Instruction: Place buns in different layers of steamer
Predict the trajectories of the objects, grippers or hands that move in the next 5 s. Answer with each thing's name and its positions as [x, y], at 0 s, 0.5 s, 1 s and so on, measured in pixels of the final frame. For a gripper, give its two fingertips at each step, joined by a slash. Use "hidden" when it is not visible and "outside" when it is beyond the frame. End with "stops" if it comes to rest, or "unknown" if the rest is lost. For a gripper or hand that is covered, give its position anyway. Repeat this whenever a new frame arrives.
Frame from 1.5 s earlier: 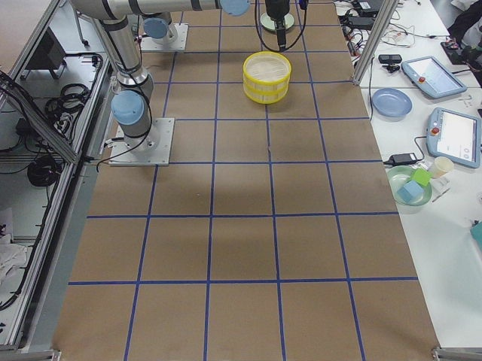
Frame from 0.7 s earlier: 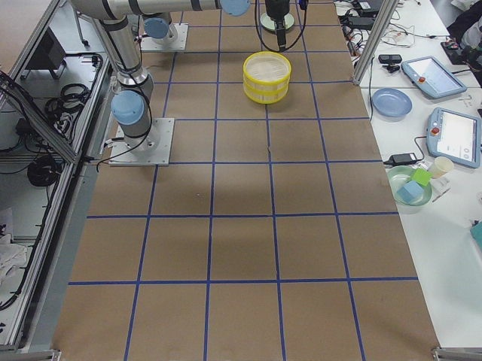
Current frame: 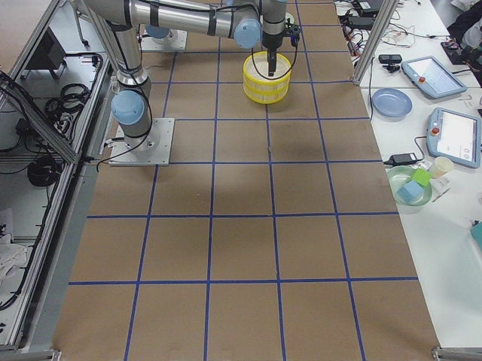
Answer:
yellow steamer layer: [267, 73] [267, 73] [267, 73] [268, 75] [270, 80] [273, 85] [269, 92] [265, 99] [263, 102] stops
robot's left gripper: outside outside outside outside [275, 4]/[281, 11] [275, 14]/[281, 21] [275, 19]/[281, 26] [277, 21]/[283, 27] [280, 23]/[281, 24] [286, 12]/[287, 13] [289, 21]/[290, 22]
robot's right gripper: [270, 59]/[271, 75] [268, 74]/[268, 87] [267, 85]/[267, 91] [270, 80]/[270, 81] [271, 72]/[271, 73] [274, 100]/[274, 101] [269, 121]/[270, 122] [267, 123]/[267, 124] stops

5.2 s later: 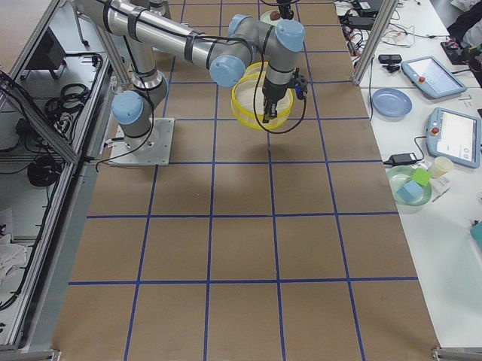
yellow steamer layer: [262, 102] [262, 101] [262, 101] [263, 99] [266, 89] [269, 79] [271, 69] [273, 66] [271, 69] [268, 72] [267, 73]
robot's left gripper: [287, 28]/[288, 28] [276, 51]/[277, 51] [268, 60]/[268, 61] [267, 54]/[269, 61] [267, 53]/[269, 61] [273, 36]/[275, 46] [274, 6]/[278, 16] [269, 0]/[275, 9] [271, 10]/[278, 18] stops
robot's right gripper: [265, 121]/[266, 123] [265, 121]/[266, 123] [266, 120]/[266, 121] [266, 120]/[266, 122] [268, 118]/[268, 120] [272, 107]/[272, 109] [275, 84]/[275, 85] [274, 79]/[274, 80] [270, 84]/[270, 85] stops

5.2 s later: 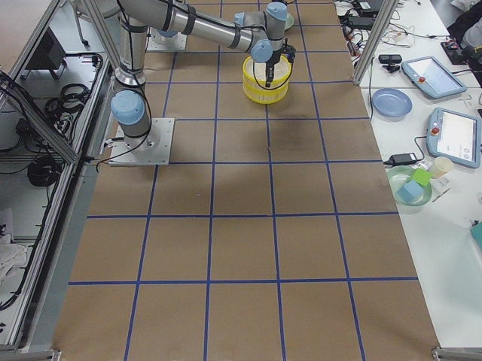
brown bun: hidden hidden hidden hidden hidden hidden hidden [266, 62] [265, 77] stops
robot's left gripper: [272, 9]/[279, 17] [272, 13]/[277, 20] [277, 14]/[278, 15] [286, 14]/[287, 14] [289, 21]/[290, 22] [282, 41]/[283, 41] [271, 56]/[273, 57] [264, 55]/[274, 57] [266, 49]/[276, 52] [276, 22]/[281, 27] outside/[273, 0]
robot's right gripper: [268, 86]/[268, 87] [269, 79]/[270, 84] [265, 46]/[266, 58] [265, 40]/[267, 52] [274, 44]/[276, 59] [275, 44]/[278, 58] stops

